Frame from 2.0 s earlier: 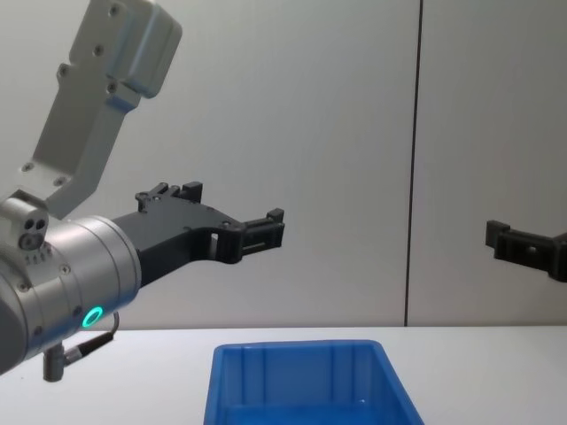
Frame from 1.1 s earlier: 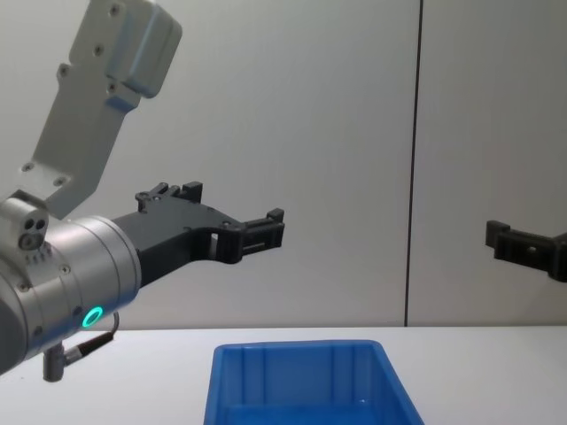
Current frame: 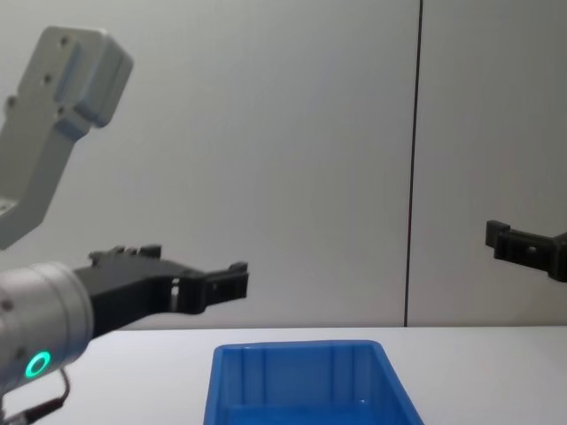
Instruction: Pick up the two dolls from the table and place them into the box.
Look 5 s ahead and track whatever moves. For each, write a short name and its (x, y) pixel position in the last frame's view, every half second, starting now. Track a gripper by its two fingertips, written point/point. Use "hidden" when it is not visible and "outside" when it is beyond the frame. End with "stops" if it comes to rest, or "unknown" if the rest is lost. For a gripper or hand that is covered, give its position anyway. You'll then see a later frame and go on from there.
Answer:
blue toy figure: hidden hidden hidden hidden hidden hidden hidden (112, 334) (146, 296) (204, 282) (262, 321)
robot's left gripper: (155, 257)/(236, 274) (99, 340)/(184, 350) outside outside outside outside outside (85, 379)/(111, 381) (141, 283)/(158, 285) (202, 268)/(214, 269) (268, 327)/(279, 330)

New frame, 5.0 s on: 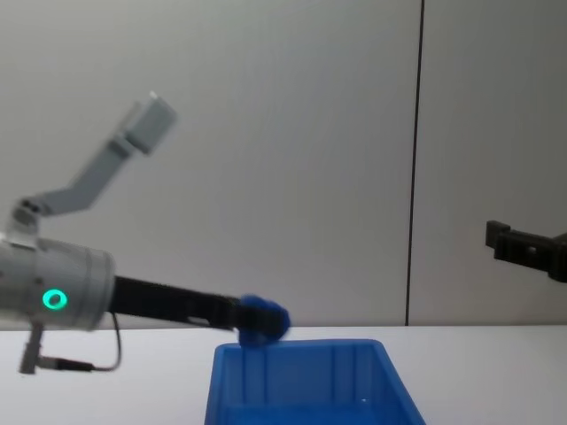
robot's left gripper: (268, 327)/(279, 330) (303, 386)/(330, 394) (291, 341)/(329, 349) (253, 275)/(295, 276) (193, 245)/(244, 241) (126, 232)/(185, 223) (46, 223)/(116, 210) (0, 221)/(76, 204) outside/(64, 202) outside/(61, 202) outside/(60, 202)
robot's right gripper: (491, 241)/outside (491, 241)/outside (491, 241)/outside (491, 241)/outside (499, 241)/outside outside outside outside outside outside outside

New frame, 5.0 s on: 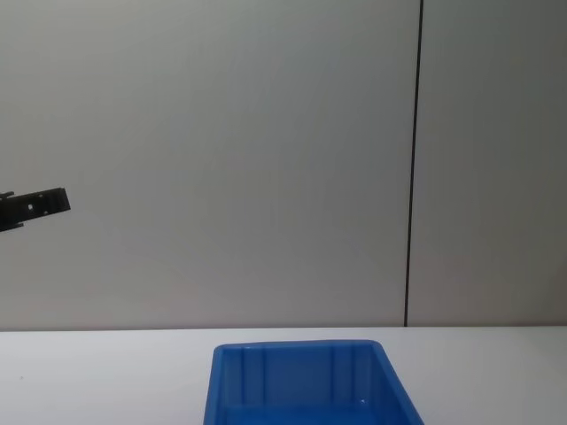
pink toy pig: hidden hidden hidden (562, 349) (524, 312) (452, 272) (363, 319) (344, 421) stops
robot's right gripper: outside outside outside outside (514, 319)/(541, 316) (434, 278)/(458, 278) (344, 297)/(371, 298) (292, 309)/(346, 314) (344, 287)/(404, 295) (506, 344)/outside (560, 373)/outside

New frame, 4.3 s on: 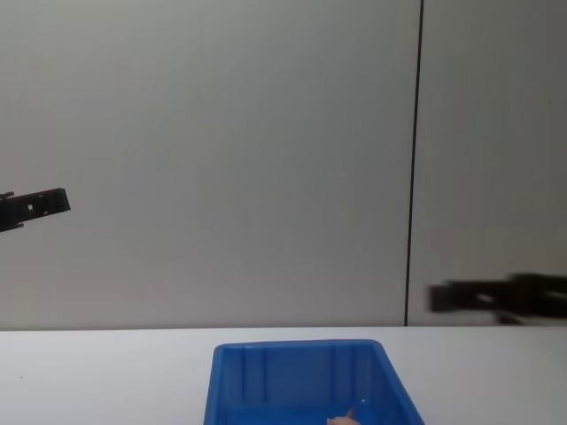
robot's right gripper: (440, 311)/(503, 320) (559, 371)/outside (543, 400)/outside outside outside outside outside outside outside (435, 352)/(464, 347) (359, 266)/(387, 266)

